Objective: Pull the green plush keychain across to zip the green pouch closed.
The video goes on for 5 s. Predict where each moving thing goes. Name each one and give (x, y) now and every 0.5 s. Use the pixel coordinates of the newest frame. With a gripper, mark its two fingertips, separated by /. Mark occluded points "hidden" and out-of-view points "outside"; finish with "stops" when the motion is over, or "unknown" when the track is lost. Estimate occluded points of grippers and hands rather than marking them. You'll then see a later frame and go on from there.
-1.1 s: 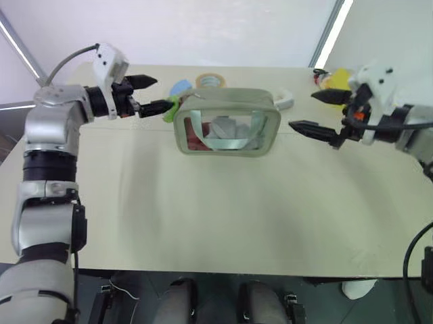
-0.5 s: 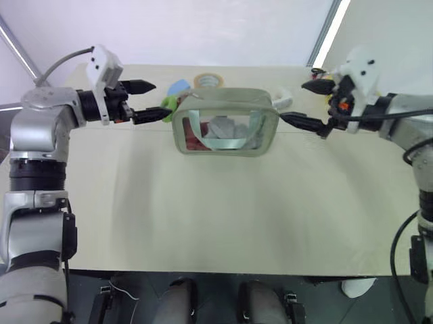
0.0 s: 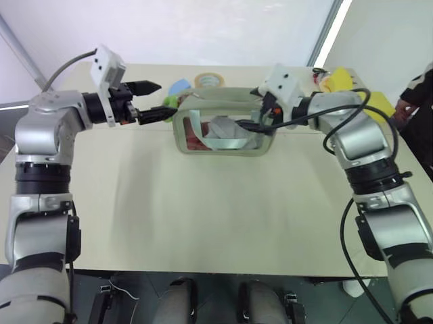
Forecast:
green pouch: (225, 122) (224, 127) (222, 133) (220, 137) stops
green plush keychain: (170, 109) (167, 115) (165, 122) (163, 127) (162, 125) (162, 124) (164, 122) (166, 117) (174, 106) (199, 108) (208, 108)
left gripper: (162, 87)/(178, 110) (162, 91)/(178, 113) (161, 90)/(178, 113) (162, 90)/(179, 112) (157, 92)/(174, 113) (132, 97)/(150, 117) (148, 105)/(163, 124) (155, 103)/(167, 118) (170, 103)/(171, 107) (195, 99)/(196, 107) (183, 105)/(194, 125)
right gripper: (250, 92)/(235, 122) (245, 107)/(235, 129) (243, 117)/(235, 131) (242, 123)/(236, 134) (247, 124)/(243, 144) (270, 129)/(264, 146) (266, 134)/(260, 141) (266, 136)/(259, 143) (267, 134)/(260, 142) (267, 132)/(259, 140) (266, 130)/(258, 137)

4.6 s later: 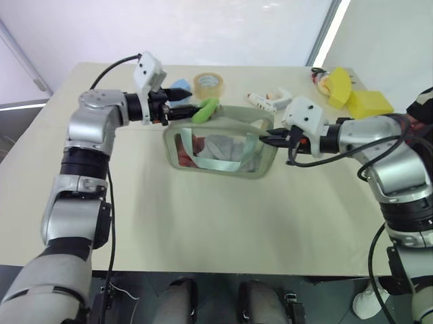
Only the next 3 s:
green pouch: (220, 140) (220, 140) (221, 140) (222, 142) (223, 142) (225, 141) (229, 139)
green plush keychain: (206, 110) (208, 107) (208, 106) (205, 107) (205, 107) (238, 104) (322, 101)
left gripper: (193, 93)/(202, 109) (180, 108)/(192, 129) (175, 123)/(185, 139) (181, 131)/(183, 134) (182, 132)/(184, 135) (184, 132)/(185, 135) (187, 132)/(189, 135)
right gripper: (266, 131)/(258, 138) (265, 129)/(258, 137) (265, 124)/(258, 136) (245, 104)/(236, 124) (212, 90)/(204, 106) (238, 98)/(233, 107) (319, 96)/(316, 103)

